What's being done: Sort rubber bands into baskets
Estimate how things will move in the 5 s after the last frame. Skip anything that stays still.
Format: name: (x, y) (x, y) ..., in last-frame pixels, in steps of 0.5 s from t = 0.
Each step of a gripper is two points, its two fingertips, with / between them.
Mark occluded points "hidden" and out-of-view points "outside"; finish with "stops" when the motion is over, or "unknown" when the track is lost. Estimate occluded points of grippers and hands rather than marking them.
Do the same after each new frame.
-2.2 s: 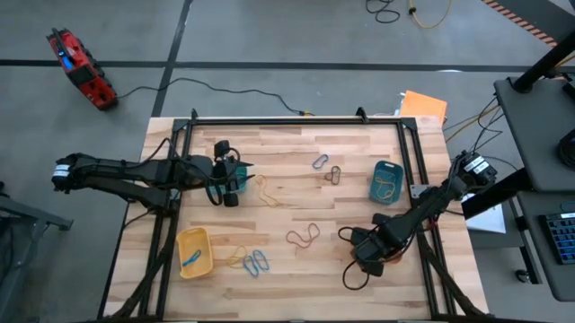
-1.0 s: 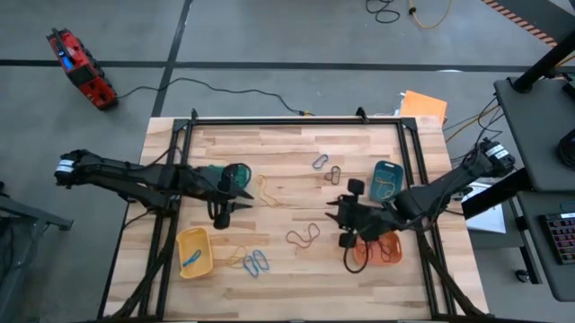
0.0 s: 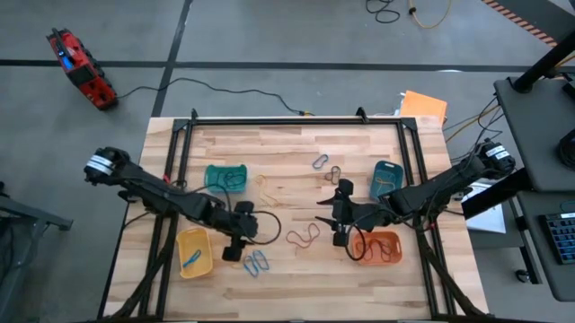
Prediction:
blue rubber band: (261, 260) (261, 260) (261, 260) (261, 260) (260, 260) (258, 257) (245, 249) (218, 257) hidden hidden hidden
robot's left gripper: (256, 234)/(254, 244) (261, 242)/(259, 252) (259, 249)/(256, 258) (259, 250)/(258, 254) (259, 251)/(259, 251) (259, 248)/(259, 248) (246, 240)/(246, 240) (208, 248)/(208, 248) (186, 242)/(186, 242) (185, 238)/(185, 239) (192, 238)/(192, 244)

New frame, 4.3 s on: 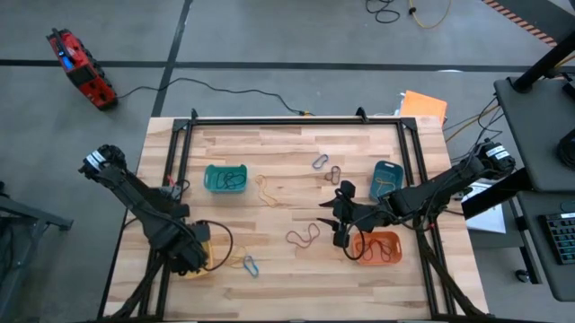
robot's left gripper: (185, 239)/(185, 239) (186, 235)/(187, 239) (208, 242)/(208, 248) (233, 243)/(232, 249) (245, 230)/(244, 235) (246, 209)/(246, 215) (234, 189)/(234, 194) (234, 183)/(234, 188) (232, 179)/(233, 184) stops
robot's right gripper: (317, 218)/(319, 206) (317, 218)/(319, 206) (316, 217)/(316, 204) (315, 226)/(314, 213) (309, 230)/(308, 218) (304, 215)/(304, 203) (299, 183)/(303, 173) (286, 180)/(290, 170) (271, 192)/(274, 182) (267, 203)/(270, 194) (267, 203)/(270, 195)

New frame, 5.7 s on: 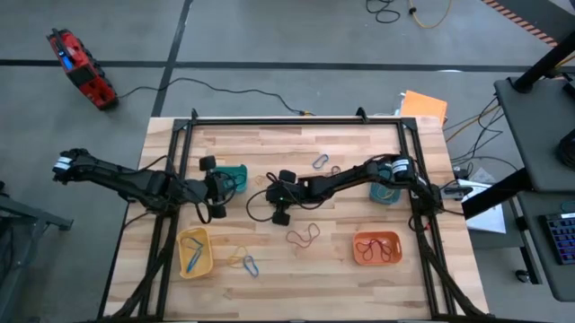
yellow rubber band: (268, 191) (271, 188) (280, 189) (286, 191) (289, 193) hidden hidden hidden hidden hidden hidden
robot's right gripper: (271, 199)/(271, 199) (276, 190)/(276, 190) (290, 176)/(290, 176) (292, 189)/(292, 189) (284, 202)/(285, 196) (284, 202)/(285, 196) (286, 197)/(286, 197) (302, 176)/(302, 176) (358, 160)/(358, 160) (376, 175)/(376, 175) (389, 178)/(389, 178)

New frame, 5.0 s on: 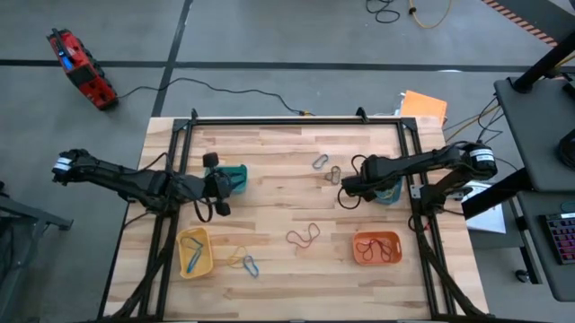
robot's left gripper: (243, 174)/(244, 179) (245, 167)/(246, 172) (244, 159)/(246, 164) (246, 162)/(247, 167) (245, 167)/(247, 172) (254, 174)/(255, 179) (278, 172)/(279, 176) (306, 156)/(306, 161) (315, 158)/(316, 162) (319, 161)/(319, 165) (320, 159)/(321, 165)
robot's right gripper: (389, 178)/(389, 178) (388, 175)/(388, 174) (385, 175)/(387, 174) (377, 175)/(382, 172) (335, 177)/(338, 173) (323, 179)/(324, 176) (326, 176)/(327, 173) (332, 169)/(333, 167) stops

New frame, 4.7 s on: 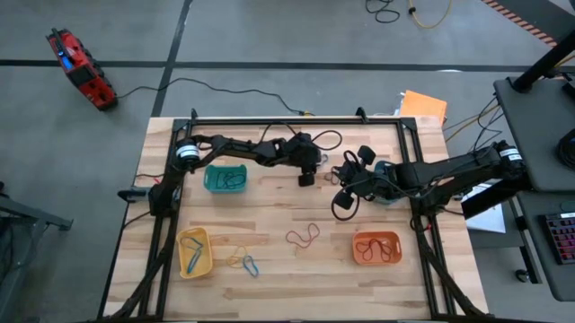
blue rubber band: (320, 161) (320, 161) (320, 161) (320, 161) (320, 161) (320, 161) (320, 161) hidden hidden hidden (306, 174)
robot's left gripper: (319, 160)/(320, 164) (320, 158)/(321, 165) (316, 162)/(319, 169) (318, 159)/(320, 166) (319, 161)/(321, 167) (312, 163)/(312, 163) (277, 143)/(277, 143) (263, 150)/(263, 150) (260, 152)/(260, 152) (261, 153)/(261, 153) (273, 174)/(273, 175)
robot's right gripper: (333, 171)/(335, 169) (333, 171)/(335, 169) (333, 171)/(335, 169) (334, 171)/(335, 169) (334, 171)/(335, 169) (335, 172)/(336, 170) (339, 173)/(340, 172) (327, 163)/(327, 163) (318, 163)/(318, 163) (313, 170)/(313, 170) (298, 178)/(298, 178)

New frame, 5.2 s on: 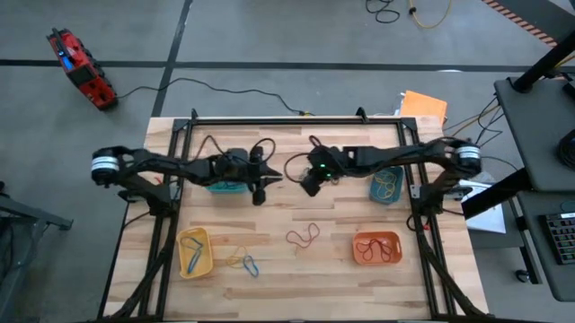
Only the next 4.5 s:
blue rubber band: (306, 174) (304, 176) (304, 177) (303, 177) (298, 181) (275, 195) (231, 221) (199, 242) hidden hidden
robot's left gripper: (281, 176)/(281, 179) (298, 178)/(299, 183) (302, 180)/(303, 185) (303, 184)/(303, 184) (304, 187)/(304, 187) (277, 201)/(277, 201) (221, 226)/(221, 226) (190, 246)/(190, 246) (188, 252)/(188, 252) (189, 249)/(189, 253)
robot's right gripper: (307, 174)/(307, 174) (329, 171)/(329, 171) stops

